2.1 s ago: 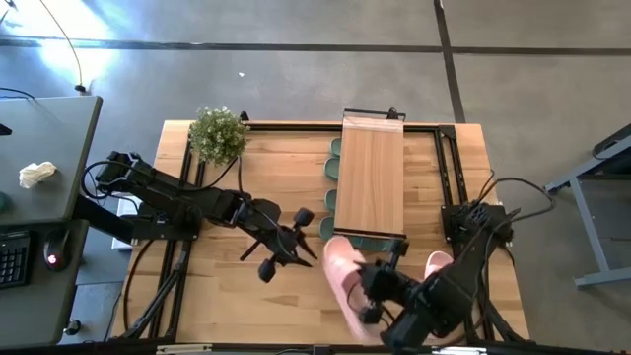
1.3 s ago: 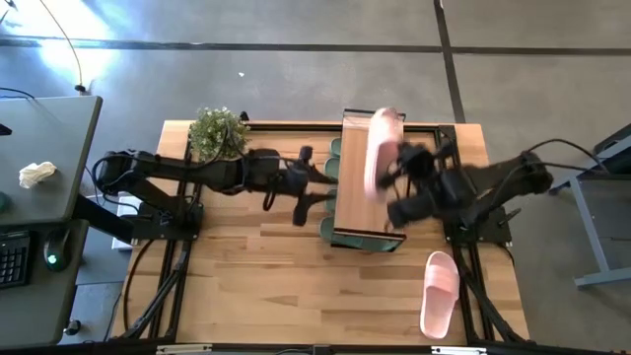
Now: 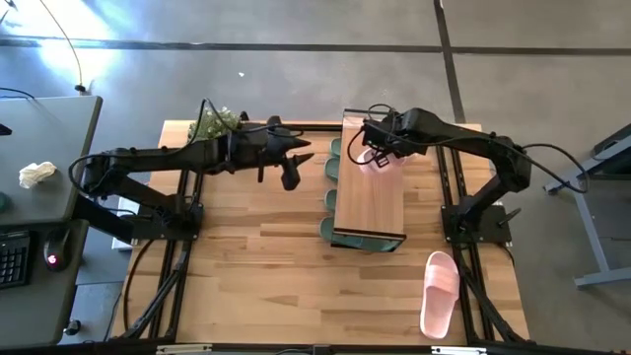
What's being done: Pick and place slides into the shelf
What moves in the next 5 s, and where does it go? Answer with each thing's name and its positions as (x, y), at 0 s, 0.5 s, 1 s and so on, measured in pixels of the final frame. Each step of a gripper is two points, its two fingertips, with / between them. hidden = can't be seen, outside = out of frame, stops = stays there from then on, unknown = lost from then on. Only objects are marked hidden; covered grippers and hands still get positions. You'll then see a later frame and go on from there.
robot's left gripper: (312, 144)/(316, 154) (307, 142)/(310, 152) (307, 143)/(310, 153) (319, 163)/(320, 173) (328, 166)/(329, 176) (329, 162)/(330, 171) (331, 164)/(333, 173) (335, 160)/(336, 169) (332, 154)/(334, 163) (333, 154)/(335, 163) (328, 152)/(330, 160)
robot's right gripper: (402, 145)/(402, 145) (386, 145)/(388, 144) (383, 146)/(391, 142) (398, 136)/(405, 131) (411, 149)/(412, 149) (410, 144)/(410, 144) (410, 146)/(410, 146) (403, 155)/(403, 155) (399, 162)/(399, 162) (402, 161)/(402, 161) (412, 158)/(412, 158)

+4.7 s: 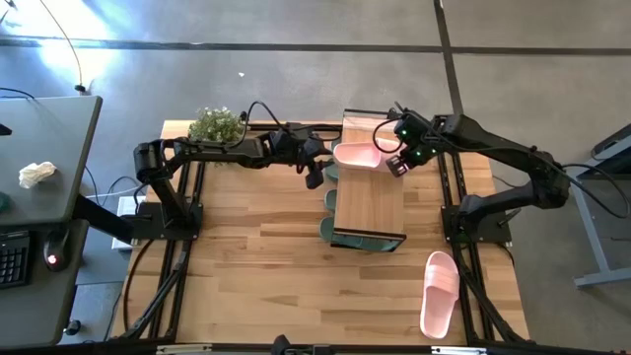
robot's left gripper: (333, 153)/(335, 162) (327, 152)/(329, 160) (321, 154)/(322, 160) (310, 161)/(310, 165) (303, 178)/(303, 181) (299, 199)/(298, 202) stops
robot's right gripper: (403, 161)/(403, 161) (422, 163)/(422, 163) (436, 199)/(436, 199) (436, 217)/(436, 217) (432, 244)/(432, 244) (448, 290)/(448, 290) (452, 296)/(453, 296) (453, 303)/(461, 293) (443, 299)/(451, 290) (442, 298)/(451, 290) (443, 294)/(446, 292)

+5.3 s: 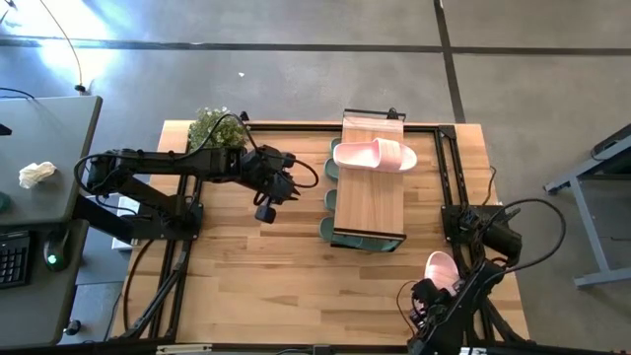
pink slide sandal: (440, 294) (440, 294) (440, 294) (440, 294) (439, 294) (436, 293) (427, 302) (405, 333) (363, 281) (361, 172) (374, 181)
robot's left gripper: (300, 196)/(298, 199) (300, 196)/(299, 199) (300, 196)/(298, 199) (300, 197)/(299, 200) (299, 198)/(298, 201) (299, 198)/(298, 201) (299, 203)/(298, 206) (299, 219)/(297, 222) (286, 212)/(284, 215) (274, 202)/(273, 206) (273, 202)/(271, 206)
robot's right gripper: (443, 293)/(443, 293) (447, 305)/(447, 305) (440, 304)/(444, 300) (441, 290)/(450, 282) (444, 291)/(453, 284) (449, 283)/(454, 279) (445, 289)/(445, 288) (421, 322)/(421, 322) (362, 262)/(362, 262) (370, 167)/(370, 167) (367, 166)/(367, 166)

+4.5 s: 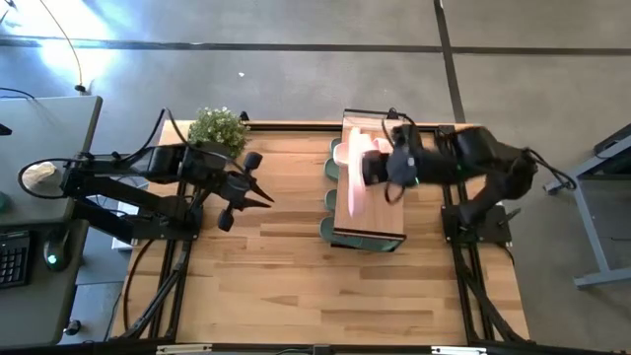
pink slide sandal: (361, 172) (374, 181) (386, 190) (398, 193) (396, 187) (390, 188) (385, 190) (380, 192) stops
robot's left gripper: (274, 202)/(273, 206) (273, 202)/(271, 206) (272, 203)/(271, 206) (273, 203)/(271, 206) (273, 200)/(272, 204) (277, 201)/(275, 205) (279, 202)/(277, 206) (279, 202)/(277, 206) (279, 202)/(277, 206) (291, 206)/(289, 209) (323, 213)/(322, 216)
robot's right gripper: (370, 167)/(370, 167) (367, 166)/(367, 166) (387, 191)/(387, 191) (415, 199)/(415, 199) (415, 191)/(415, 191) (406, 191)/(408, 192) (398, 190)/(405, 191) (387, 189)/(396, 191) (383, 186)/(391, 185) (411, 164)/(412, 164) (427, 189)/(427, 189)

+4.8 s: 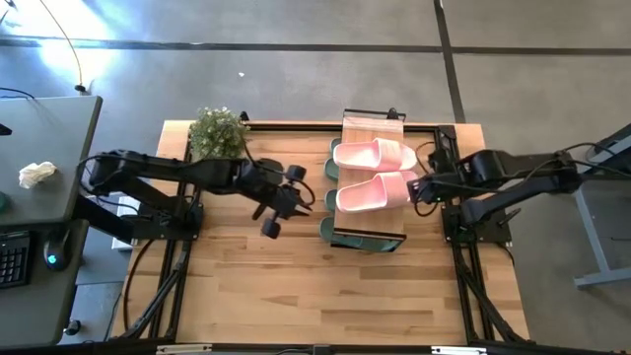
robot's left gripper: (310, 211)/(309, 214) (331, 216)/(330, 219) (333, 201)/(332, 204) (333, 204)/(332, 207) (333, 200)/(332, 203) (332, 180)/(332, 183) (333, 181)/(332, 184) (328, 179)/(328, 182) (322, 171)/(322, 174) (310, 171)/(310, 174) (310, 176)/(309, 179)
robot's right gripper: (423, 183)/(423, 183) (422, 195)/(422, 195) (425, 181)/(425, 181) (416, 182)/(416, 182) (416, 191)/(416, 191) (414, 193)/(414, 193) (415, 185)/(415, 185) (419, 179)/(419, 179) (425, 178)/(425, 178) (429, 200)/(429, 200) (419, 259)/(419, 259)

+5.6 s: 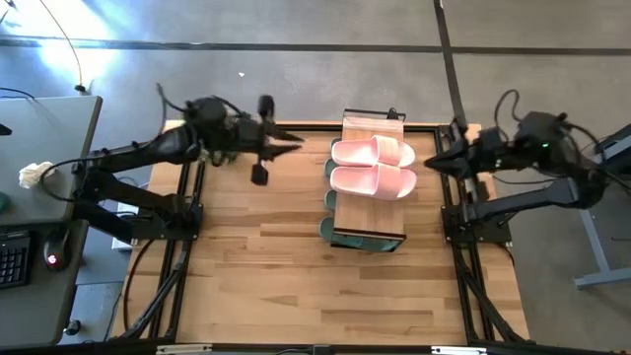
robot's left gripper: (307, 144)/(307, 148) (243, 118)/(244, 122) (197, 124)/(199, 128) (185, 135)/(187, 138) (212, 145)/(213, 148) (238, 160)/(239, 163) (243, 166)/(245, 169) stops
robot's right gripper: (422, 165)/(422, 165) (478, 146)/(478, 146) (480, 154)/(480, 154) (463, 162)/(463, 162) (437, 174)/(437, 174) (416, 186)/(416, 186) (401, 201)/(401, 201) stops

